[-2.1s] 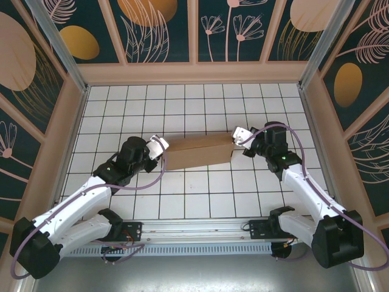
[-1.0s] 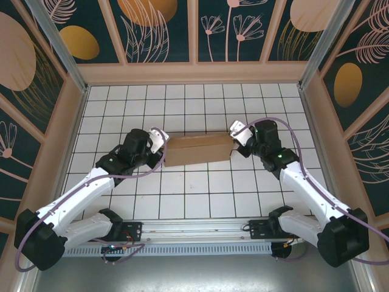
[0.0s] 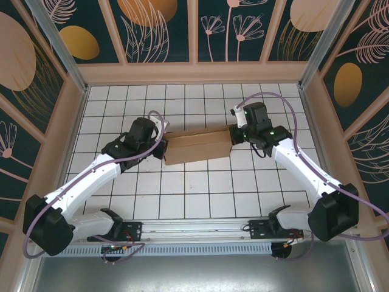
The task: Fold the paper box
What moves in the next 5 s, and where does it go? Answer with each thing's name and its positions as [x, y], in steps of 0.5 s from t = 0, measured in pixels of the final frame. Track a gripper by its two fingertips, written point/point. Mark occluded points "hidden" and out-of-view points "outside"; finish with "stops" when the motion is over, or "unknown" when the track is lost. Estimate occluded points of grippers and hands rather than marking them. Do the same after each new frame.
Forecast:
brown cardboard box: [198, 145] [196, 146] [194, 148] [193, 149] [191, 149] stops
robot's left gripper: [166, 142]/[166, 142] [164, 141]/[164, 141] [162, 144]/[162, 144] [160, 144]/[162, 145] [153, 134]/[160, 137] [151, 138]/[156, 139] [151, 137]/[151, 137] [150, 134]/[160, 135] [152, 137]/[159, 138] [151, 136]/[153, 136] [151, 137]/[153, 137]

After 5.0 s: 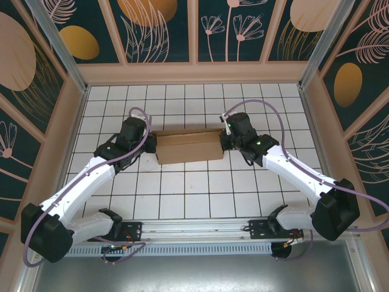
robot's left gripper: [151, 137]/[154, 137] [152, 141]/[155, 141] [153, 141]/[154, 141] [154, 139]/[154, 139] [154, 139]/[154, 139] [152, 140]/[157, 140] [149, 139]/[158, 140] [148, 137]/[159, 137] [151, 144]/[160, 142] stops
robot's right gripper: [225, 134]/[225, 134] [225, 135]/[225, 135] [223, 139]/[229, 137] [220, 130]/[227, 129] [214, 122]/[216, 122] [213, 135]/[214, 135] [212, 136]/[214, 136] [211, 137]/[213, 137] [209, 140]/[214, 140] [225, 123]/[232, 124] [225, 139]/[232, 140]

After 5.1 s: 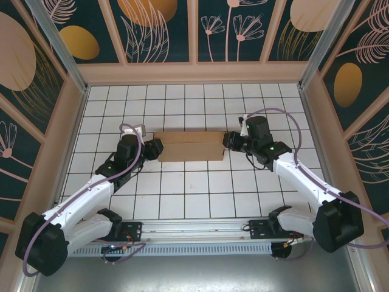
brown cardboard box: [190, 146] [189, 146] [189, 145] [191, 147] [193, 148] [193, 142] [193, 137] [193, 133] stops
robot's left gripper: [152, 143]/[160, 142] [150, 144]/[158, 142] [147, 143]/[154, 140] [153, 143]/[155, 142] [160, 168]/[161, 167] [151, 164]/[161, 160] [156, 152]/[162, 150] [153, 135]/[169, 130] [118, 116]/[142, 115] [108, 140]/[130, 139] [104, 133]/[126, 130]
robot's right gripper: [225, 139]/[232, 140] [224, 137]/[229, 138] [224, 137]/[229, 138] [224, 140]/[228, 140] [227, 164]/[231, 164] [223, 165]/[232, 166] [222, 149]/[226, 150] [222, 134]/[233, 138] [238, 111]/[257, 112] [250, 136]/[272, 134] [264, 134]/[284, 137]

